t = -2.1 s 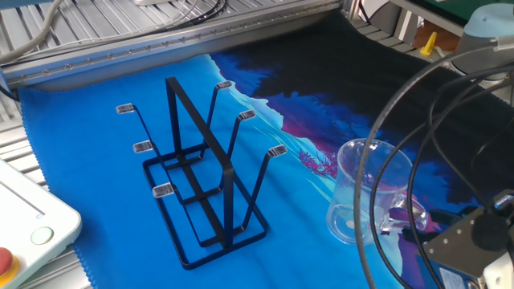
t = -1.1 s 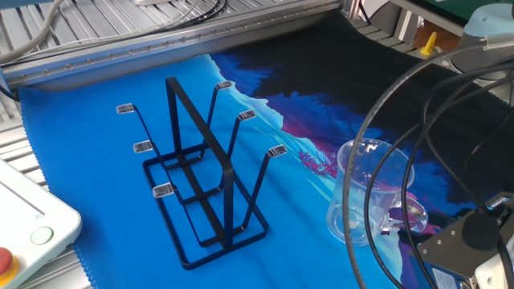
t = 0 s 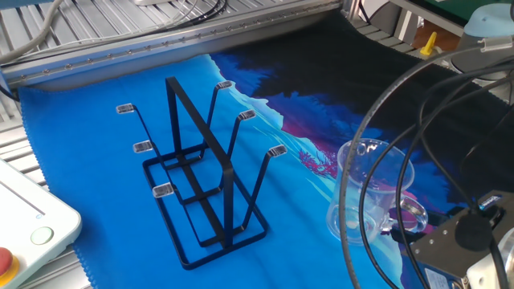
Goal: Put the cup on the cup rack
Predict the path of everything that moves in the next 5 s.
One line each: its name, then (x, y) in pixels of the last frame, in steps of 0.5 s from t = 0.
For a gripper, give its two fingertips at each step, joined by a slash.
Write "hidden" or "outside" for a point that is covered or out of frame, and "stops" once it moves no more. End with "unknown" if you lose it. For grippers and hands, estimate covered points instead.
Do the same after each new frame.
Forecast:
clear plastic cup with handle: (369, 194) (369, 194) (369, 194) (369, 194) (368, 193) (367, 191) (365, 189) (360, 186) (344, 179) stops
black two-finger gripper: (392, 234)/(420, 216) (390, 236)/(419, 218) (391, 234)/(419, 217) (389, 232)/(417, 216) (389, 230)/(413, 217) (392, 228)/(406, 220) (390, 227)/(400, 220) (385, 224)/(395, 217) (381, 220)/(390, 214) (376, 214)/(386, 207) (371, 208)/(381, 201)

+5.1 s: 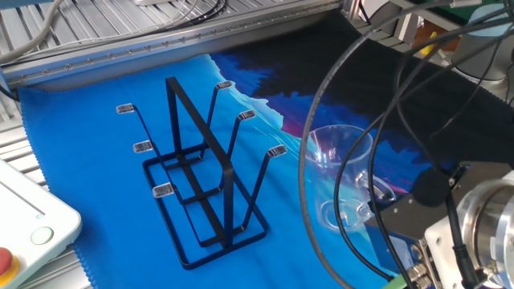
clear plastic cup with handle: (340, 178) (337, 177) (336, 178) (337, 180) (335, 180) (333, 181) (331, 181) (332, 185) (336, 190) (342, 190) (347, 190)
black two-finger gripper: (370, 206)/(380, 200) (367, 201)/(377, 195) (365, 198)/(375, 191) (365, 195)/(374, 189) (362, 189)/(370, 183) (358, 184)/(366, 177) (354, 179)/(361, 171) (354, 176)/(361, 169) (358, 176)/(364, 169) (364, 179)/(370, 172) (371, 182)/(375, 175)

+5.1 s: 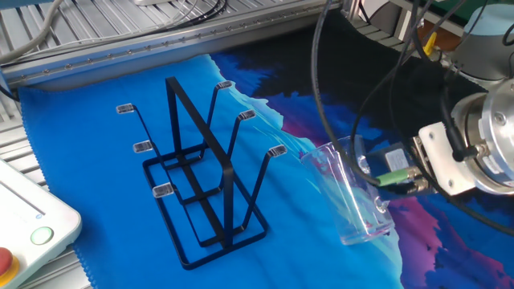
clear plastic cup with handle: (349, 190) (358, 196) (367, 201) (370, 206) (372, 211) (379, 224) (390, 242) (391, 249) (392, 255) (392, 261) (389, 265)
black two-finger gripper: (372, 183)/(376, 176) (383, 187)/(386, 180) (392, 192)/(395, 185) (396, 197)/(399, 190) (399, 201)/(402, 194) (406, 213)/(409, 206) (416, 229)/(420, 222) (419, 235)/(422, 228) (421, 241)/(424, 234) (424, 248)/(427, 241) (426, 254)/(429, 247)

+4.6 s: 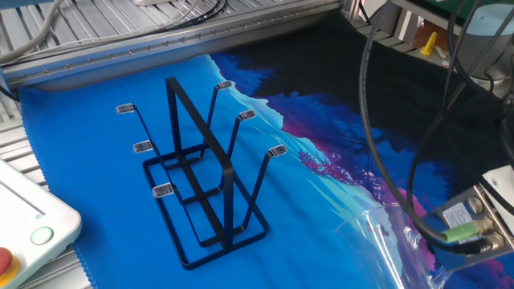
clear plastic cup with handle: (392, 262) (389, 266) (389, 265) (390, 243) (391, 228) (391, 214) (393, 204) (404, 221) (410, 233) (408, 236) (402, 234)
black two-finger gripper: (425, 250)/(428, 242) (426, 255)/(430, 248) (426, 254)/(430, 247) (423, 225)/(422, 219) (422, 207)/(419, 201) (423, 190)/(419, 184) (425, 179)/(421, 173) (436, 195)/(432, 189) (441, 207)/(437, 201) (439, 210)/(435, 205) (432, 208)/(429, 202)

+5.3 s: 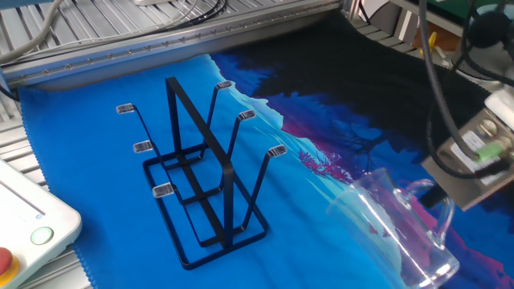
clear plastic cup with handle: (396, 230) (365, 205) (353, 191) (352, 183) (352, 191) (347, 206) (342, 218) (337, 222) (336, 228) (331, 226) (326, 222)
black two-finger gripper: (426, 203)/(423, 197) (394, 173)/(390, 167) (380, 160)/(377, 154) (377, 152)/(375, 146) (377, 160)/(376, 154) (371, 174)/(372, 168) (365, 185)/(369, 180) (361, 189)/(365, 184) (361, 195)/(366, 189) (356, 193)/(362, 186) (350, 189)/(357, 183)

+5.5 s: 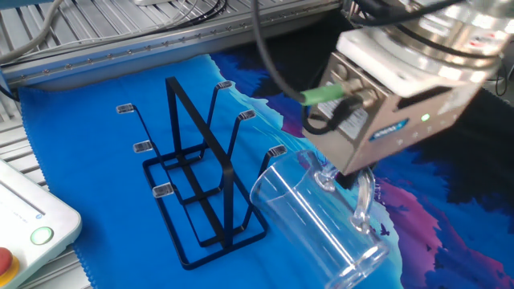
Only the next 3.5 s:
clear plastic cup with handle: (320, 218) (319, 206) (315, 200) (307, 199) (302, 201) (301, 201) (302, 197) (303, 193)
black two-finger gripper: (344, 185)/(352, 179) (338, 173)/(348, 167) (333, 163)/(344, 158) (325, 163)/(336, 158) (318, 163)/(329, 158) (314, 162)/(325, 158) (312, 156)/(324, 151) (312, 152)/(323, 147)

